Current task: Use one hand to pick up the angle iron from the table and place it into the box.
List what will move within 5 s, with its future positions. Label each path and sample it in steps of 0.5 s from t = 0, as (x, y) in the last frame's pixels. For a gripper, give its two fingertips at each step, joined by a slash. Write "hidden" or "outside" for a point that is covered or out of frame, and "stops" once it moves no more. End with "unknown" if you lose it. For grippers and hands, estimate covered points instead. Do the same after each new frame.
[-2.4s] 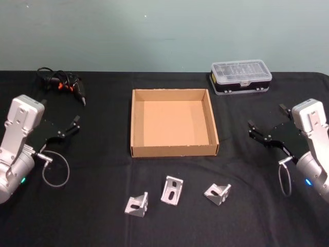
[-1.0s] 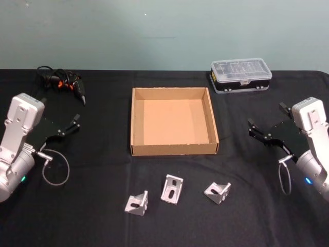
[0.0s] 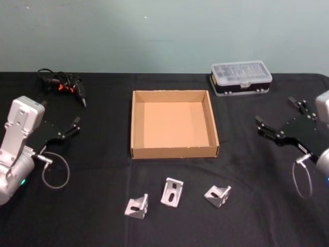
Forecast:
silver angle bracket: (218, 194) (218, 194) (218, 194) (218, 194) (218, 194) (218, 194) (218, 183) (219, 156) (220, 129) (214, 119) (203, 121)
robot's right gripper: (258, 117)/(289, 99) (256, 143)/(282, 122) (233, 196)/(252, 170) (226, 204)/(244, 178) (217, 205)/(235, 180) (214, 205)/(231, 180) (214, 200)/(226, 182) (216, 193)/(224, 181) (218, 153)/(227, 141) (210, 110)/(220, 98) (191, 115)/(199, 105)

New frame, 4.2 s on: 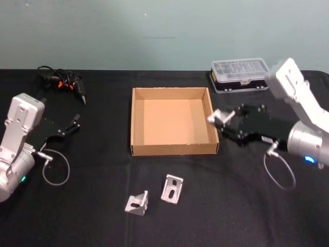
silver angle bracket: (221, 118) (209, 120) (198, 121) (191, 126) (191, 133) stops
robot's right gripper: (219, 126)/(228, 114) (201, 109)/(210, 98) (190, 121)/(198, 110) (190, 127)/(197, 117) (188, 123)/(204, 102) (197, 112)/(215, 88) (184, 143)/(196, 115) (171, 172)/(181, 143) (165, 188)/(175, 158) (168, 194)/(177, 164) (170, 194)/(178, 169)

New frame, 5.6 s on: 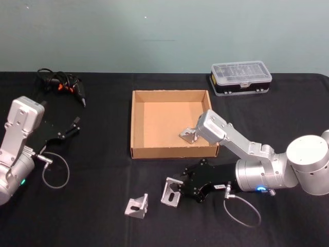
silver angle bracket: (172, 190) (173, 195) (176, 149) (172, 131) (167, 122) (164, 127) (164, 130) (165, 133) stops
robot's right gripper: (173, 185)/(176, 176) (176, 182)/(176, 180) (179, 142)/(180, 140) (183, 108)/(184, 106) (169, 115)/(170, 112) (167, 118)/(168, 116) (166, 121)/(168, 117) (168, 118)/(177, 102) (170, 125)/(184, 98) (171, 157)/(183, 127) (160, 192)/(169, 159)

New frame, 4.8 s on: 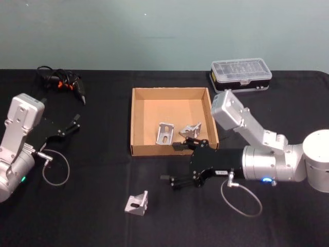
silver angle bracket: (137, 205) (137, 205) (137, 205) (137, 205) (137, 205) (137, 205) (138, 189) (165, 113) (171, 111) (177, 110) (181, 111)
robot's right gripper: (165, 179)/(175, 147) (152, 205)/(160, 171) (144, 214)/(151, 179) (140, 217)/(147, 182) (137, 218)/(144, 186) (138, 208)/(142, 191) (139, 195)/(144, 178) (164, 120)/(173, 106) (184, 93)/(195, 82) (182, 101)/(192, 91) (178, 112)/(187, 103)

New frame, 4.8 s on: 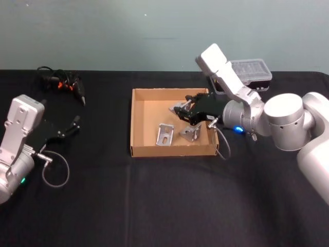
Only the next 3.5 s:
silver angle bracket: (180, 109) (181, 114) (182, 118) (182, 121) stops
robot's right gripper: (178, 109)/(187, 99) (179, 114)/(188, 104) (178, 114)/(196, 97) (179, 109)/(199, 89) (192, 95)/(216, 73) (218, 99)/(246, 78) (231, 105)/(260, 86) (229, 104)/(259, 86)

